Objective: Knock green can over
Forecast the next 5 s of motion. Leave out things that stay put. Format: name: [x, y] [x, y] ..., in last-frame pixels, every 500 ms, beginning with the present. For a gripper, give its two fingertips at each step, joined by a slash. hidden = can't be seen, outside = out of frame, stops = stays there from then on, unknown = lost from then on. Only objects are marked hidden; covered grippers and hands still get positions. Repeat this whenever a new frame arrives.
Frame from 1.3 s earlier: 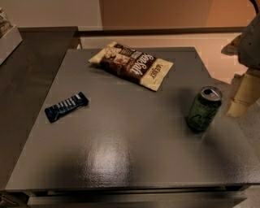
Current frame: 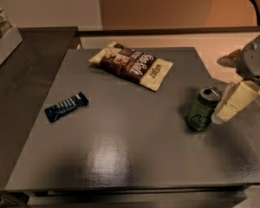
green soda can: [204, 109] [205, 109] [205, 109] [205, 108] [204, 108] [204, 103] [203, 101] [201, 100] [198, 100] [192, 106] [185, 112]
robot gripper: [214, 121]/[218, 61] [210, 124]/[214, 68] [206, 127]/[210, 75] [200, 122]/[205, 85] [197, 113]/[201, 90] [196, 107]/[200, 85] [194, 105]/[196, 83] [192, 107]/[192, 82] [189, 109]/[187, 84] [189, 118]/[185, 90] [188, 127]/[184, 95]

